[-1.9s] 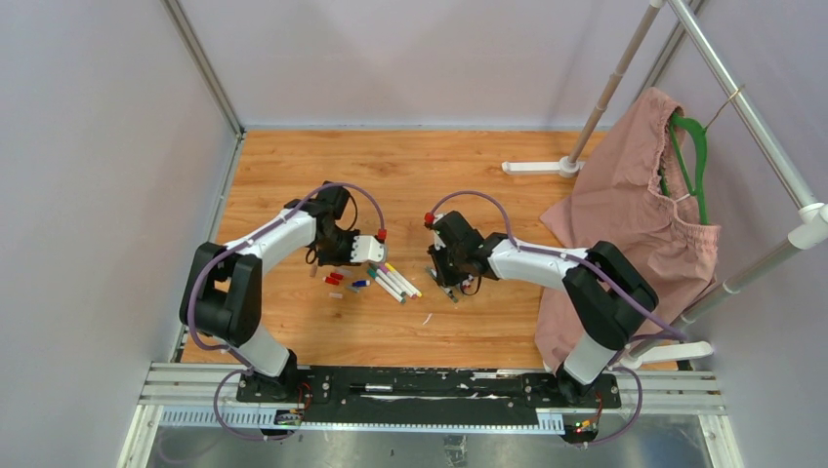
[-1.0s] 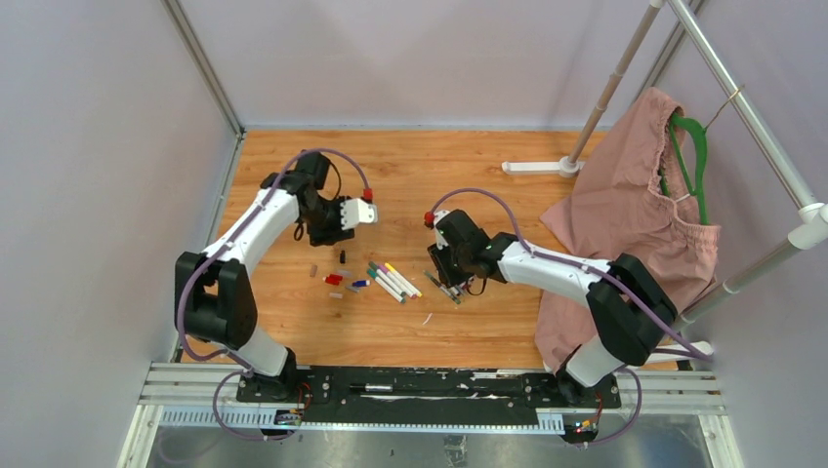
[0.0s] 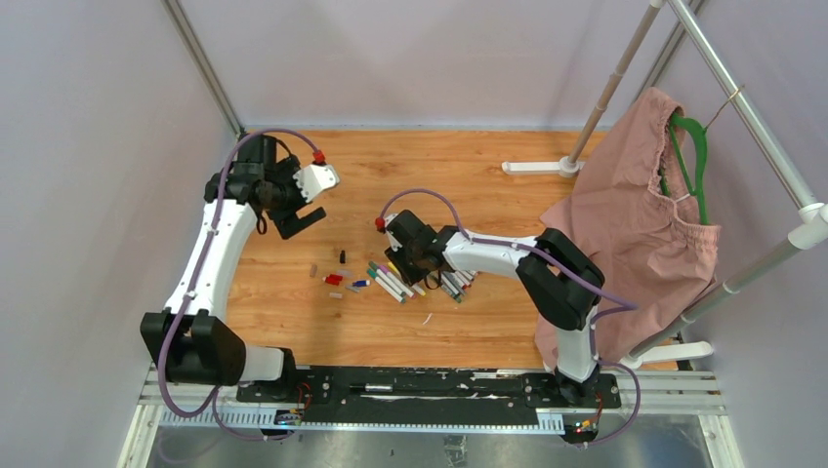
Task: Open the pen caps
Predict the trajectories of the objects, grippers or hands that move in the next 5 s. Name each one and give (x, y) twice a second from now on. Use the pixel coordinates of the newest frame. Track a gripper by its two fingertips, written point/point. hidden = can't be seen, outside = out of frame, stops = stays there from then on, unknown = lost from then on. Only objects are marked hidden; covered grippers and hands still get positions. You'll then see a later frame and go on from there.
white marker body with yellow tip: (409, 281) (412, 276) (398, 274) (392, 278) (388, 277) (390, 277) (392, 274) (415, 285) (438, 281) (441, 282) (441, 288)
robot's left gripper: (285, 192)/(303, 226) (291, 188)/(308, 222) (345, 239)/(339, 280) (361, 244)/(348, 274) (358, 248)/(348, 268) (352, 254)/(350, 259) (354, 250)/(351, 254) (339, 235)/(338, 240) (337, 244)/(336, 248) (350, 256)/(350, 260) (354, 258)/(354, 262)
robot's right gripper: (405, 280)/(411, 275) (411, 278)/(411, 278) (395, 266)/(395, 266) (380, 276)/(380, 276) (371, 274)/(371, 274) (364, 272)/(368, 272) (365, 274)/(366, 274) (402, 296)/(403, 296) (428, 279)/(431, 278) stops

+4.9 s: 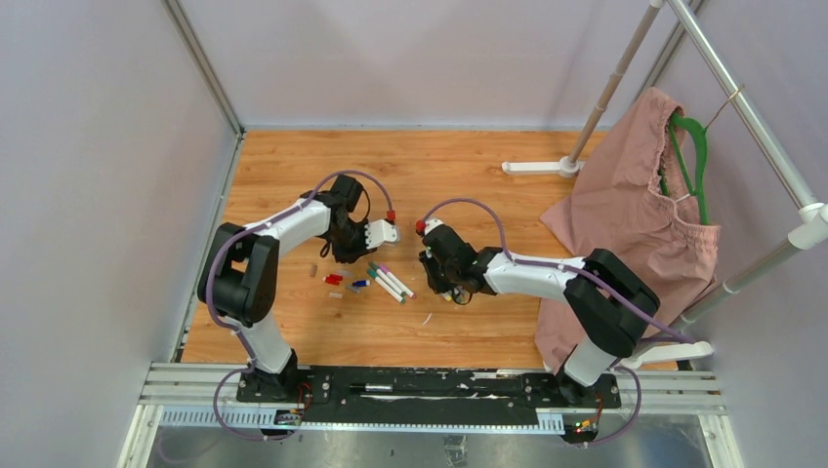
white marker body with purple tip: (397, 282) (397, 282) (397, 282) (397, 282) (399, 280) (403, 277) (393, 277) (382, 278) (383, 277) (381, 274) (380, 271)
purple pen cap: (383, 269) (383, 269) (383, 269) (383, 269) (385, 268) (389, 264) (376, 263) (362, 264) hidden hidden hidden
robot's left gripper: (354, 258)/(354, 262) (354, 249)/(355, 261) (329, 195)/(344, 228) (280, 181)/(306, 210) (277, 183)/(305, 211) (287, 187)/(312, 217) (307, 232)/(316, 271) (349, 248)/(338, 285) (355, 250)/(348, 266) (350, 254)/(348, 259) (350, 248)/(348, 252)
robot's right gripper: (431, 283)/(435, 281) (431, 286)/(438, 282) (420, 280)/(433, 273) (397, 279)/(404, 274) (397, 285)/(403, 280) (402, 279)/(405, 277) (402, 277)/(405, 275) (377, 277)/(379, 276) (368, 279)/(370, 278) (367, 276)/(370, 275) (361, 273)/(362, 273)

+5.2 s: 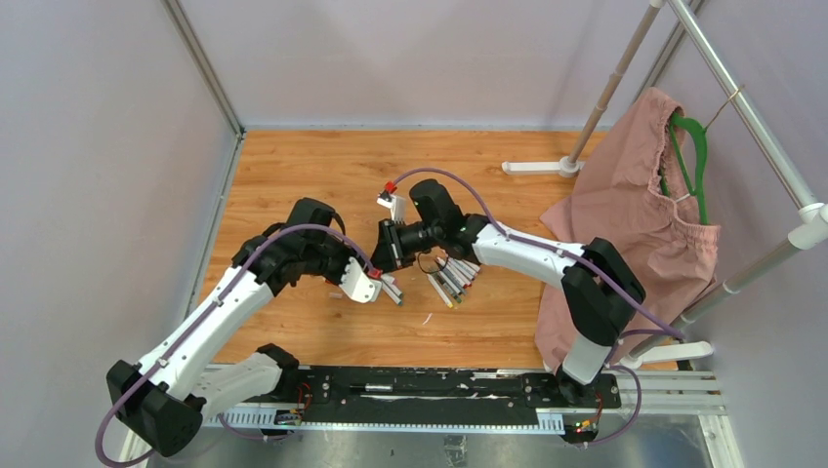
white marker body with purple tip: (380, 270) (396, 278) (420, 291) (429, 290) stops
robot's left gripper: (352, 250)/(350, 254) (344, 241)/(342, 245) (325, 241)/(324, 245) (322, 257)/(322, 261) (324, 260)/(324, 265) (319, 241)/(322, 252) (295, 201)/(313, 232) (276, 187)/(300, 218) (288, 196)/(307, 231) (349, 237)/(342, 278) (363, 252)/(349, 278)
robot's right gripper: (366, 275)/(368, 275) (390, 290)/(392, 289) (416, 289)/(418, 288) (424, 293)/(427, 292) (420, 293)/(427, 289) (427, 288)/(434, 283) (388, 278)/(397, 271) (390, 286)/(398, 280) (398, 280)/(398, 279) (391, 274)/(391, 274) (386, 289)/(387, 289)

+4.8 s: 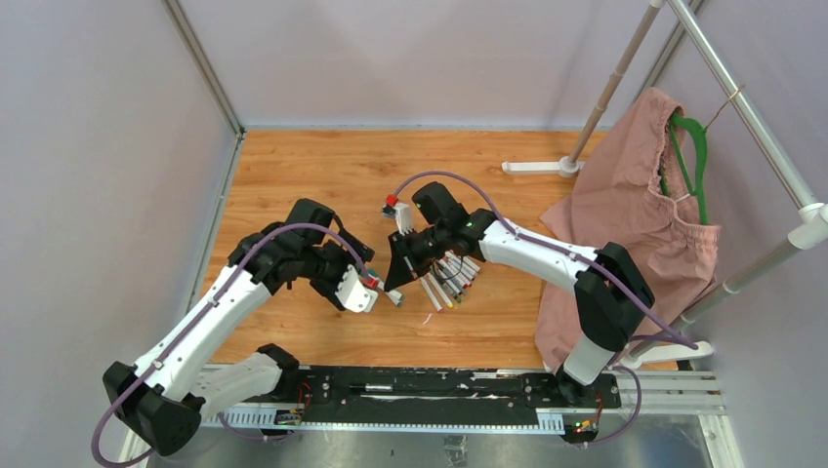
white marker body with green tip: (384, 286) (356, 302) (337, 325) (336, 326) (336, 326) (336, 326) (336, 326) (348, 329) (361, 330) (372, 323) (381, 299)
green pen cap: (369, 273) hidden (330, 346) (330, 346) (330, 346) (330, 346) (330, 346) (333, 343) (340, 337) (351, 324) (360, 292)
robot's left gripper: (365, 249)/(349, 280) (363, 255)/(350, 278) (350, 253)/(342, 275) (308, 248)/(309, 274) (269, 240)/(282, 258) (260, 240)/(276, 253) (260, 239)/(277, 252) (258, 237)/(275, 251) (260, 236)/(276, 252) (289, 238)/(302, 261) (315, 250)/(317, 281)
robot's right gripper: (387, 288)/(387, 288) (384, 287)/(384, 287) (387, 283)/(393, 280) (370, 312)/(382, 301) (360, 338)/(358, 314) (342, 346)/(331, 326) (342, 344)/(331, 327) (344, 332)/(340, 325) (368, 333)/(366, 326) (374, 323)/(374, 322) (389, 292)/(390, 291)

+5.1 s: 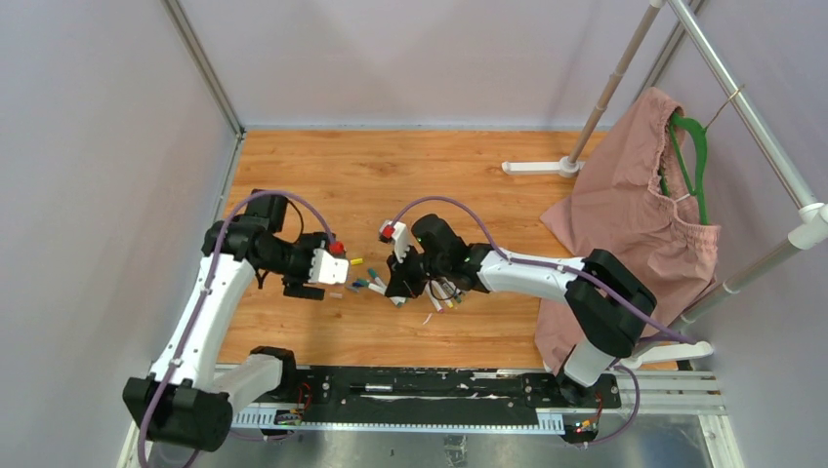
white marker body with green tip: (383, 291) (376, 279) (376, 276) (374, 272) (376, 270) hidden hidden (423, 293) hidden (486, 277) (486, 277)
green pen cap: (362, 282) hidden hidden hidden hidden hidden hidden hidden hidden (382, 251) (382, 251)
robot's left gripper: (330, 256)/(324, 289) (352, 259)/(337, 284) (356, 253)/(347, 271) (350, 253)/(346, 261) (352, 248)/(350, 252) (353, 249)/(351, 253) (345, 240)/(344, 244) (352, 241)/(352, 245) (373, 249)/(372, 253) (381, 249)/(381, 252) (382, 248)/(380, 258)
robot's right gripper: (387, 292)/(388, 291) (376, 280)/(376, 280) (374, 275)/(374, 275) (370, 271)/(371, 271) (362, 273)/(367, 271) (364, 275)/(365, 275) (396, 303)/(398, 303) (452, 261)/(456, 261) (493, 270)/(497, 270) (485, 273)/(495, 271) (484, 277)/(494, 275)

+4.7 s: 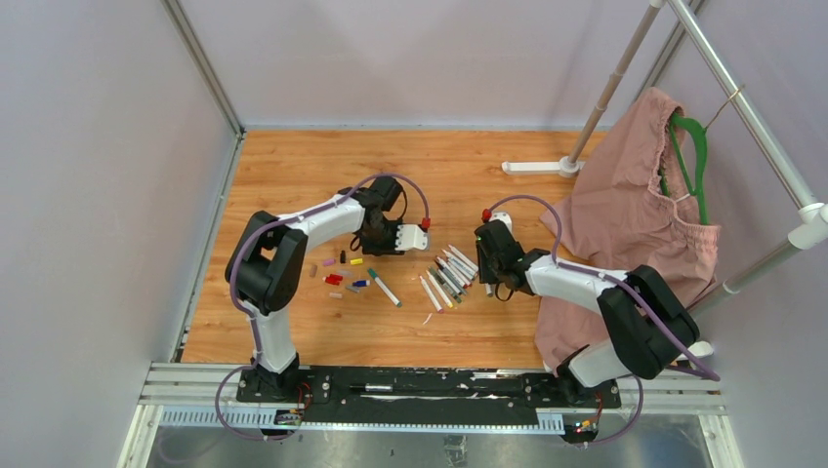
white marker body with green tip: (387, 288) (387, 288) (387, 288) (387, 288) (392, 281) (389, 291) (384, 297) (382, 295) (397, 291) (428, 288) (459, 285)
robot's left gripper: (382, 247)/(380, 255) (381, 233)/(381, 245) (325, 169)/(341, 208) (296, 182)/(319, 219) (321, 233)/(331, 270) (358, 251)/(350, 288) (366, 266)/(354, 290) (362, 274)/(357, 284) (361, 266)/(359, 270) (355, 255)/(354, 258) (374, 247)/(373, 251)
robot's right gripper: (483, 273)/(494, 272) (479, 269)/(492, 267) (404, 277)/(416, 269) (385, 293)/(391, 287) (400, 291)/(400, 290) (389, 293)/(389, 293) (385, 295)/(385, 295) (378, 293)/(378, 293) (367, 289)/(369, 288) (399, 314)/(401, 314) (451, 284)/(453, 283)

